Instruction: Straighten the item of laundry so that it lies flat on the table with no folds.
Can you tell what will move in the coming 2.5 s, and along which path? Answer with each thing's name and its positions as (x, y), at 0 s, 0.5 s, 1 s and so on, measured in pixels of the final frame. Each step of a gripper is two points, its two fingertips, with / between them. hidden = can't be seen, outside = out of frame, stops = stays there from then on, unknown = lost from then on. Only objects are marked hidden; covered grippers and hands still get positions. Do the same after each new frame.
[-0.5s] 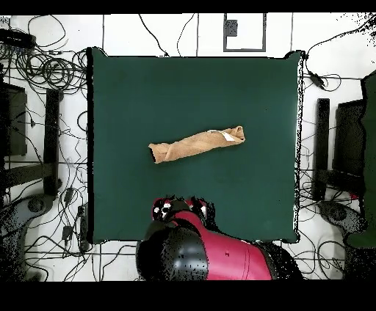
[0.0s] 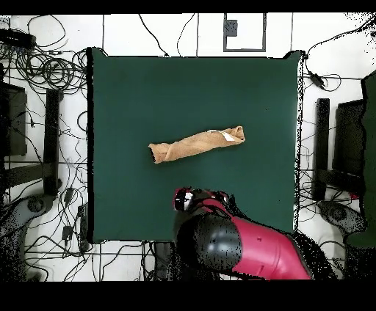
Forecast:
gripper: (195, 188)/(210, 190) (202, 189)/(216, 190) (197, 188)/(209, 188) (182, 183)/(194, 181) (167, 175)/(179, 172) (168, 160)/(180, 157)

